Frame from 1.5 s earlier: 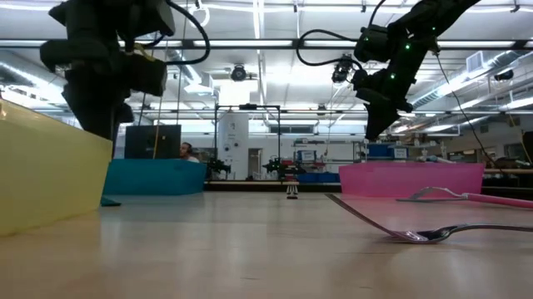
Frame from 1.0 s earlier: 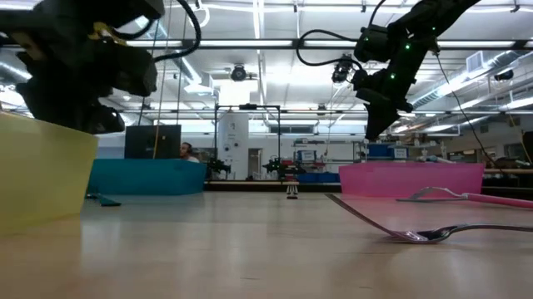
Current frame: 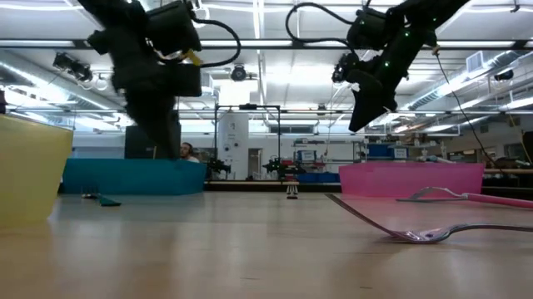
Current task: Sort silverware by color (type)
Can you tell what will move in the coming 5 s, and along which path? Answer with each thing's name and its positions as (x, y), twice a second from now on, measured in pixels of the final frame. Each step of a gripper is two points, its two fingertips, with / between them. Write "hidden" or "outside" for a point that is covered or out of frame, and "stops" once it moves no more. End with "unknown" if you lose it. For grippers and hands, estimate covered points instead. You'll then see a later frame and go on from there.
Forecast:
robot's left gripper: (175, 159)/(174, 157) (248, 109)/(252, 104) (271, 102)/(276, 97) (297, 147)/(303, 142) (293, 171)/(300, 167) (286, 179)/(293, 176) (284, 148)/(290, 145) (239, 128)/(243, 125) (216, 76)/(219, 73) (205, 53)/(207, 50) (203, 55)/(205, 52)
robot's right gripper: (350, 130)/(353, 131) (344, 125)/(347, 126) (340, 121)/(344, 122) (347, 121)/(352, 121) (350, 122)/(355, 121) (349, 121)/(354, 121) (354, 124)/(358, 124) (329, 118)/(333, 120) (293, 115)/(297, 119) (273, 142)/(280, 145) (281, 175)/(289, 177)

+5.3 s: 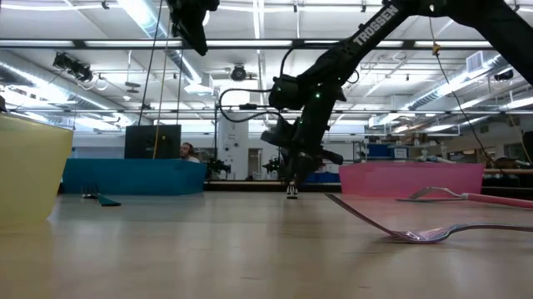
fork with slim colored handle: (292, 193) (304, 194) (321, 194) (316, 192) (339, 157) (361, 122) hidden hidden hidden hidden hidden
robot's right gripper: (285, 184)/(294, 186) (301, 195)/(310, 196) (318, 198)/(319, 198) (309, 192)/(309, 192) (311, 140)/(311, 140) (354, 111)/(354, 111) (395, 153)/(396, 153) (401, 170)/(403, 170) (405, 156)/(408, 156) (425, 143)/(428, 144) (449, 172)/(453, 173)

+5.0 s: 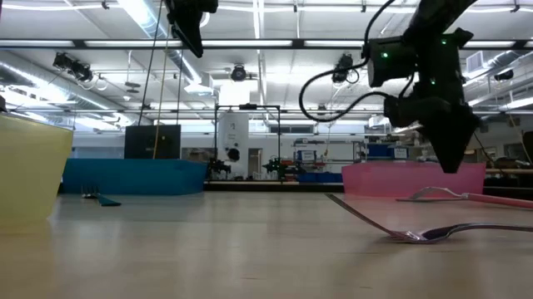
fork with pink handle: (476, 198) (476, 198) (475, 196) (468, 189) (446, 170) (378, 108) (326, 57) (308, 50) (297, 56) (293, 55) (292, 56)
robot's left gripper: (200, 57)/(201, 54) (201, 57)/(202, 54) (201, 57)/(202, 54) (203, 56)/(204, 54) (203, 56)/(204, 54) (225, 92)/(224, 87) (284, 81)/(284, 75) (298, 54)/(298, 46) (300, 50)/(300, 41) (300, 47)/(300, 44) (298, 52)/(298, 50)
robot's right gripper: (449, 172)/(453, 173) (448, 188)/(454, 188) (441, 199)/(448, 199) (438, 199)/(439, 199) (421, 182)/(422, 182) (342, 92)/(342, 93) (313, 39)/(313, 39) (295, 30)/(295, 31) (284, 40)/(284, 41) (282, 38)/(282, 38) (281, 35)/(283, 38)

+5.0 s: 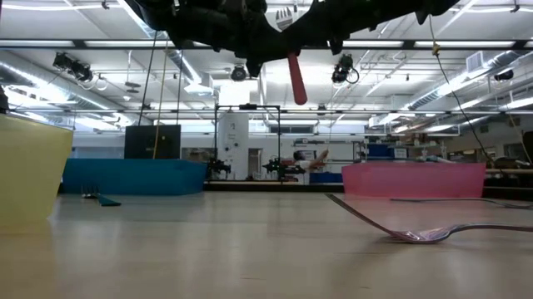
fork with pink handle: (292, 56) (257, 90) (194, 113) (152, 142) (152, 161) hidden hidden hidden hidden hidden hidden
robot's left gripper: (298, 52)/(298, 50) (264, 86)/(264, 85) (206, 100)/(206, 99) (158, 142)/(159, 142) (151, 171)/(151, 170) (154, 171)/(155, 170) (162, 153)/(162, 151) (160, 149)/(156, 147) (146, 156)/(137, 153) (112, 180)/(101, 178) (93, 200)/(79, 199)
robot's right gripper: (281, 35)/(283, 38) (296, 16)/(298, 21) (315, 56)/(318, 56) (325, 76)/(328, 76) (325, 76)/(328, 76) (326, 78)/(329, 78) (326, 80)/(329, 81) (330, 86)/(333, 86) stops

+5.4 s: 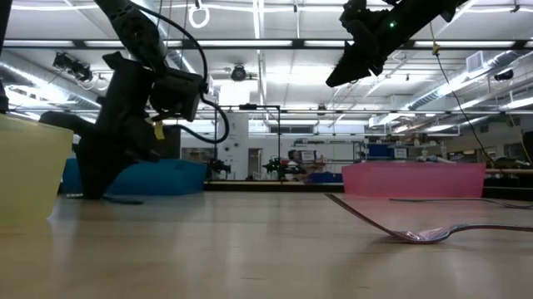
dark metal fork: (98, 197) (112, 194) (202, 146) (259, 108) (293, 77) (307, 65) (315, 67) (328, 70) (350, 83) (397, 131) (413, 153)
robot's left gripper: (94, 203)/(87, 202) (101, 196)/(101, 196) (177, 157)/(177, 157) (278, 107)/(278, 107) (301, 78)/(301, 78) (306, 68)/(306, 68) (307, 66)/(307, 66) (306, 67)/(307, 67) (293, 86)/(295, 86) (261, 102)/(261, 101) (243, 101)/(241, 99)
robot's right gripper: (327, 84)/(330, 85) (327, 84)/(330, 85) (329, 77)/(332, 80) (351, 47)/(353, 53) (340, 48)/(341, 52) (311, 56)/(316, 58) (310, 51)/(314, 53) (310, 52)/(311, 52) (347, 73)/(348, 73) (393, 125)/(393, 125) (413, 158)/(413, 157)

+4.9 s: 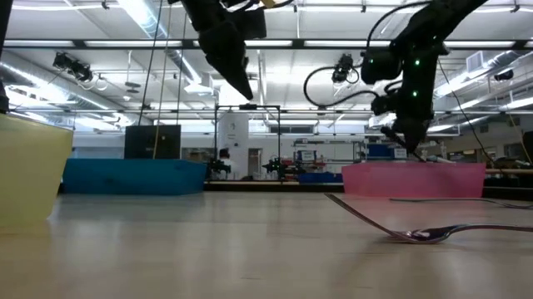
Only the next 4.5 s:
robot's left gripper: (250, 98)/(249, 97) (227, 105)/(225, 103) (254, 89)/(252, 85) (237, 91)/(232, 86) (186, 95)/(178, 89) (191, 91)/(181, 84) (199, 94)/(191, 89) (203, 94)/(195, 88) (207, 93)/(199, 87) (226, 87)/(218, 82)
robot's right gripper: (410, 152)/(411, 151) (415, 166)/(415, 163) (409, 149)/(411, 147) (460, 129)/(463, 132) (508, 124)/(508, 128) outside outside outside outside outside

